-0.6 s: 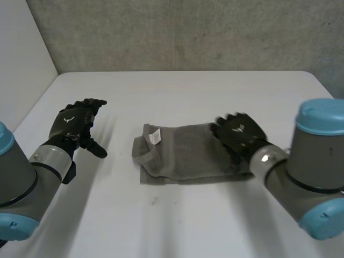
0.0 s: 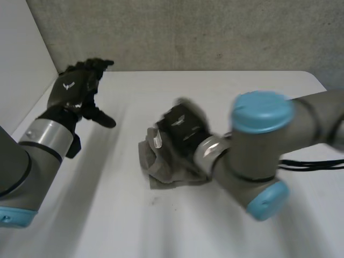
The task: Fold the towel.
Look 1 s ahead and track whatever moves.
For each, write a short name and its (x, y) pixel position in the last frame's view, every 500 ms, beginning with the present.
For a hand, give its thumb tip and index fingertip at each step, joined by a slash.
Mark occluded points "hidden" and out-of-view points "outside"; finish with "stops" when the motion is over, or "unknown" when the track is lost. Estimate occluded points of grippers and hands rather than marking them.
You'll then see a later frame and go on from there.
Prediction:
gray towel: (178, 150) (169, 154) (176, 155)
left robot hand: (113, 125)/(112, 63) (131, 132)/(128, 75) (148, 160)/(149, 110)
right robot hand: (175, 146)/(158, 125) (173, 169)/(153, 135) (194, 168)/(180, 125)

